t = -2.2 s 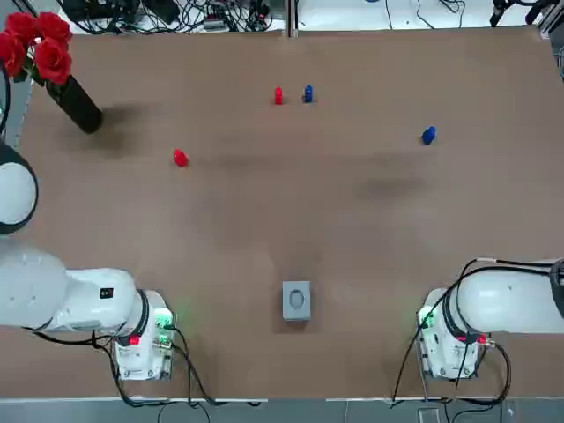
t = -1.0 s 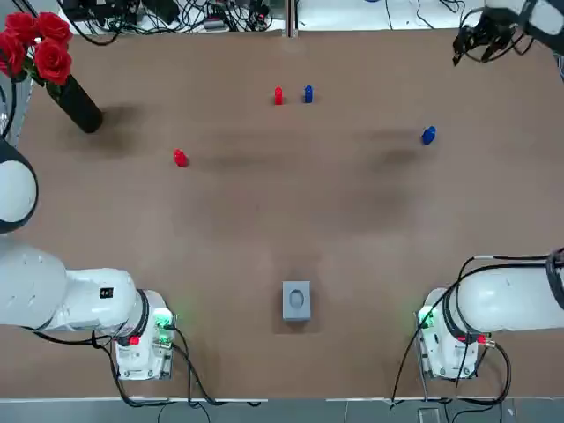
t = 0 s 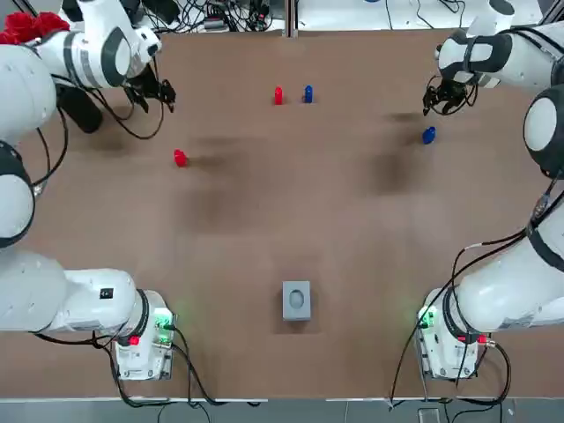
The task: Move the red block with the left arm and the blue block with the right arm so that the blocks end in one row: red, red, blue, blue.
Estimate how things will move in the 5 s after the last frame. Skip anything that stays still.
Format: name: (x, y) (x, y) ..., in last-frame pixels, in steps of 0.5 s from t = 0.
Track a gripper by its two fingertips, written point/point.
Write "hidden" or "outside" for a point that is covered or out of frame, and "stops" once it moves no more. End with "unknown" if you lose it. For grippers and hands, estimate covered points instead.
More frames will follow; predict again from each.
red block: (181, 158) (181, 158) (181, 158) (180, 158) (180, 159) (180, 159) (179, 159) (180, 151) (185, 147) (195, 139) (206, 128)
blue block: (428, 135) (428, 135) (428, 135) (428, 135) (428, 135) (428, 136) (427, 136) (419, 132) (408, 126) (397, 120) (385, 115)
left gripper: (147, 112)/(173, 111) (160, 132)/(183, 131) (168, 147)/(188, 147) (170, 155)/(186, 154) (172, 157)/(183, 155) (174, 156)/(182, 153) (174, 155)/(182, 152) (174, 148)/(183, 145) (179, 143)/(188, 141) (189, 135)/(198, 133) (201, 124)/(209, 122)
right gripper: (425, 115)/(444, 112) (424, 122)/(441, 120) (424, 128)/(439, 126) (424, 131)/(437, 130) (426, 131)/(435, 132) (425, 131)/(434, 132) (425, 131)/(434, 132) (417, 127)/(426, 129) (406, 120)/(415, 121) (394, 114)/(403, 116) (383, 109)/(391, 111)

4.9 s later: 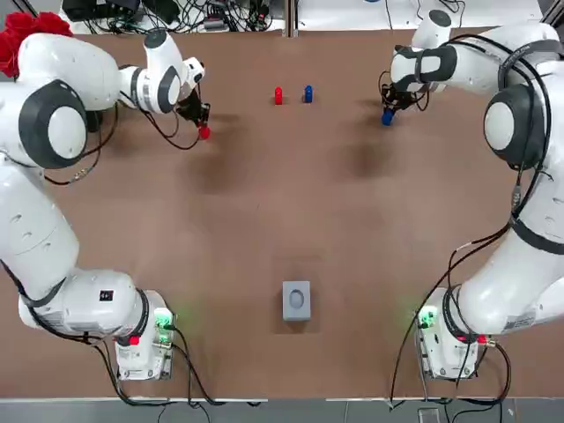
red block: (204, 131) (216, 116) (227, 108) (234, 105) (241, 102) (247, 99) (248, 94) stops
blue block: (388, 116) (376, 112) (368, 110) (359, 107) (351, 103) (343, 99) (338, 99) stops
left gripper: (198, 128)/(207, 125) (210, 112)/(218, 110) (222, 105)/(231, 102) (229, 101)/(238, 99) (236, 98)/(245, 95) (242, 94)/(251, 92) (244, 90)/(253, 87) stops
right gripper: (385, 110)/(394, 112) (374, 106)/(382, 108) (365, 104)/(374, 106) (357, 101)/(365, 102) (348, 97)/(357, 98) (341, 93)/(349, 95) (335, 92)/(344, 93) (334, 90)/(343, 92) (333, 92)/(343, 94) (330, 94)/(343, 98) (327, 86)/(345, 92)

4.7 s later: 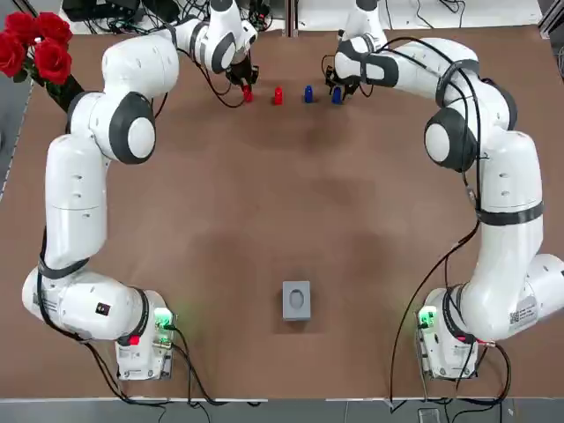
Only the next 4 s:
left gripper: (242, 90)/(252, 87) (242, 90)/(252, 87) (235, 85)/(255, 82) (196, 66)/(222, 63) (149, 43)/(181, 40) (109, 29)/(144, 26) (90, 24)/(122, 21) (86, 17)/(117, 13) (86, 17)/(117, 13)
right gripper: (330, 94)/(343, 99) (325, 80)/(347, 88) (346, 58)/(370, 67) (390, 47)/(418, 54) (441, 39)/(473, 43) (482, 27)/(517, 29) (497, 20)/(533, 19) (496, 24)/(533, 22) (496, 25)/(533, 22)

